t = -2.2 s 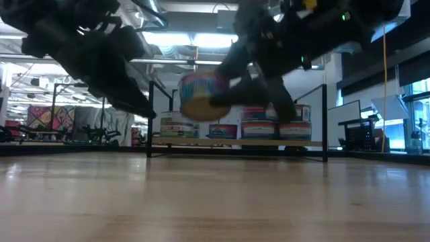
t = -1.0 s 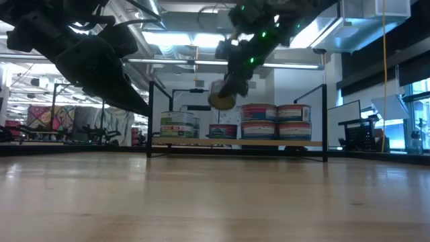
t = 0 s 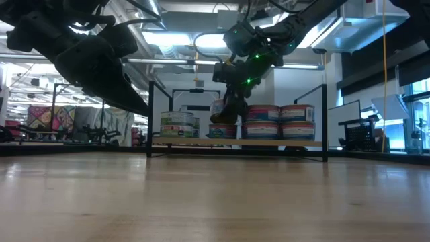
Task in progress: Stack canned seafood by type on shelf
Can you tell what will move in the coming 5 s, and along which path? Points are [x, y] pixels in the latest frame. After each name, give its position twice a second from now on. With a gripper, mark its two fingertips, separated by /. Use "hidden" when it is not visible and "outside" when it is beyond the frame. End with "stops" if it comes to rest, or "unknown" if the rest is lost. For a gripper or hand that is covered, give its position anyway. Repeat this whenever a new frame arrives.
green and white tuna can: hidden hidden hidden hidden hidden hidden hidden hidden [427, 161] [371, 161] [300, 160]
robot's left gripper: [149, 113]/[147, 109] [149, 113]/[147, 109] [149, 113]/[147, 109] [149, 113]/[147, 109] [149, 113]/[147, 109] [153, 109]/[151, 103] [152, 106]/[149, 100] [152, 105]/[149, 100] [152, 106]/[149, 100] [152, 105]/[149, 100] [157, 102]/[156, 94]
robot's right gripper: [222, 115]/[224, 103] [218, 112]/[221, 99] [217, 113]/[219, 102] [218, 112]/[222, 100] [210, 90]/[213, 78] [297, 50]/[289, 52] [405, 101]/[388, 96] outside outside [383, 158]/[374, 155] [285, 160]/[283, 158]

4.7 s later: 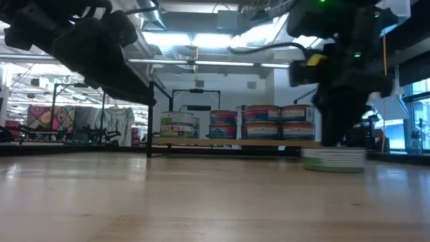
green and white tuna can: [334, 160] [278, 159] [233, 159] [233, 159] [231, 159] [224, 158] [221, 158] [217, 156] [210, 154] [206, 153] [203, 151]
robot's left gripper: [154, 103]/[151, 96] [158, 103]/[159, 95] [188, 99]/[188, 91] [224, 127]/[225, 123] [217, 141]/[217, 140] [206, 143]/[205, 142] [204, 145]/[203, 145] [196, 151]/[195, 151] [189, 150]/[187, 149] [190, 147]/[188, 146] [190, 146]/[189, 145]
robot's right gripper: [333, 155]/[328, 153] [252, 160]/[251, 158] [241, 120]/[238, 120] [266, 131]/[262, 131] [267, 132]/[263, 132] [262, 123]/[257, 124] [257, 131]/[240, 122] [240, 158]/[222, 131] [237, 169]/[217, 137] [225, 176]/[206, 143] [218, 167]/[210, 151]

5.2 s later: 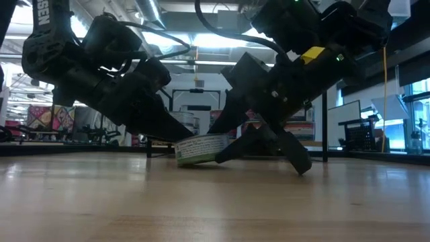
green and white tuna can: [202, 150] [205, 146] [205, 146] [207, 145] [210, 150] [212, 157] [211, 149] [209, 139] [208, 139] [204, 139] [202, 139]
robot's left gripper: [191, 146]/[189, 144] [177, 133]/[174, 129] [180, 125]/[180, 124] [181, 145]/[182, 147] [195, 152]/[197, 154] [196, 152]/[198, 153] [186, 134]/[186, 133] [186, 120]/[185, 119] [184, 120]/[184, 118] [184, 118]/[183, 116] [192, 129]/[192, 127]
robot's right gripper: [218, 166]/[210, 150] [215, 150]/[209, 136] [215, 150]/[210, 135] [215, 150]/[209, 135] [214, 150]/[209, 135] [222, 164]/[213, 147] [229, 140]/[223, 121] [228, 133]/[224, 121] [222, 131]/[225, 130] [203, 127]/[216, 130] [200, 123]/[214, 125]

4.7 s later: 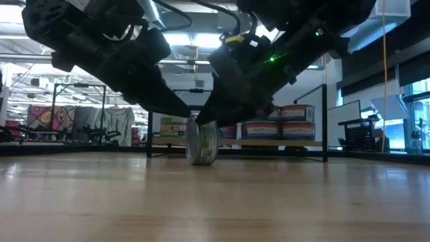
green and white tuna can: [202, 139] [202, 139] [202, 140] [201, 140] [208, 119] [216, 109] [216, 125] [214, 129] stops
robot's left gripper: [188, 114]/[187, 111] [199, 130]/[198, 128] [188, 142]/[186, 141] [158, 142]/[153, 140] [132, 152]/[125, 153] [134, 149]/[128, 150] [134, 150]/[128, 150] [134, 150]/[128, 150] [143, 140]/[138, 138] [150, 130]/[144, 128] [149, 129]/[142, 127]
robot's right gripper: [199, 122]/[213, 125] [200, 121]/[214, 123] [203, 122]/[217, 123] [207, 129]/[214, 128] [211, 91]/[215, 86] [219, 101]/[221, 94] [221, 123]/[224, 114] [219, 127]/[223, 114] [275, 94]/[265, 97] outside outside

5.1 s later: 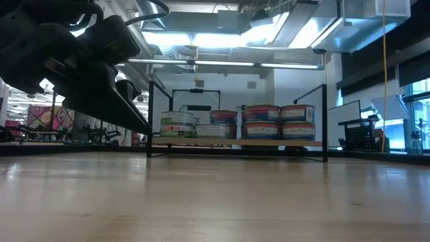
green and white tuna can: hidden hidden [359, 165] [305, 161] [283, 160] [283, 160] [283, 160] [283, 160] [279, 160] [275, 159] [275, 159]
robot's left gripper: [148, 129]/[142, 127] [149, 129]/[142, 126] [150, 129]/[143, 126] [155, 126]/[150, 123] [184, 111]/[184, 100] [237, 93]/[247, 84] [261, 118]/[270, 112] [260, 139]/[268, 139] [252, 146]/[258, 147] [253, 139]/[259, 138] [254, 133]/[254, 133]
robot's right gripper: outside outside [338, 154]/[342, 153] [265, 145]/[268, 145] [333, 119]/[329, 118] [354, 129]/[348, 132] [341, 120]/[336, 123] [337, 118]/[333, 121] [337, 110]/[329, 118] [328, 119]/[314, 114] [321, 122]/[312, 118]

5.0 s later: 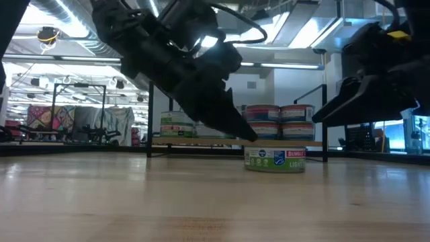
green and white tuna can: [275, 159] [276, 159] [273, 158] [269, 156] [266, 153] [266, 149] [265, 145] [253, 124] [233, 92] [218, 84] [215, 107]
robot's left gripper: [254, 133]/[254, 133] [251, 146]/[251, 146] [238, 153]/[238, 153] [237, 154]/[237, 154] [237, 153]/[238, 153] [237, 153]/[237, 153] [238, 153]/[238, 153] [237, 146]/[238, 146] [177, 122]/[177, 122] [139, 120]/[139, 120] [133, 122]/[133, 122]
robot's right gripper: [321, 122]/[312, 118] [323, 127]/[310, 124] [303, 137]/[286, 119] [298, 154]/[278, 126] [297, 169]/[275, 140] [284, 174]/[264, 147] [268, 161]/[253, 135] [265, 157]/[258, 144] [247, 111]/[244, 102] [216, 82]/[219, 76] [215, 114]/[218, 109]

